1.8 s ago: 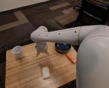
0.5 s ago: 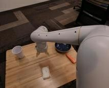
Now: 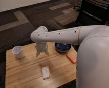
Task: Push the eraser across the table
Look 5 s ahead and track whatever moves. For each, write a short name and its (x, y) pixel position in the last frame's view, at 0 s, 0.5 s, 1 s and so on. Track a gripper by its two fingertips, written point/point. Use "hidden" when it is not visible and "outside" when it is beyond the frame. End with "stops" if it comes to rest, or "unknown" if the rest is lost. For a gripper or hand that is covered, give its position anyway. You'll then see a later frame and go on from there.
robot's right gripper: (38, 58)/(49, 57) (38, 58)/(49, 57) (38, 58)/(49, 57) (38, 58)/(49, 57) (38, 58)/(49, 57) (40, 57)/(50, 55) (41, 54)/(50, 53) (41, 54)/(50, 52) (41, 55)/(50, 53) (43, 55)/(51, 54) (44, 54)/(52, 52)

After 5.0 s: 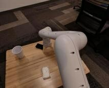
black eraser: (41, 47) (41, 46) (41, 46) (42, 45) (42, 45) (42, 45) (42, 45) (42, 45) (41, 45) (40, 43) (38, 41)
robot's right gripper: (44, 54)/(52, 52) (45, 52)/(52, 49) (47, 40)/(54, 36) (45, 39)/(53, 37) (45, 43)/(53, 40) (42, 45)/(49, 42) (40, 48)/(47, 44) (39, 51)/(46, 47) (39, 51)/(45, 47) (36, 47)/(41, 43) (33, 44)/(39, 39)

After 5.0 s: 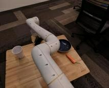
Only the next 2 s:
robot's right gripper: (33, 44)/(39, 39) (33, 46)/(39, 41) (33, 49)/(39, 45) (33, 53)/(40, 48) (32, 53)/(38, 48)

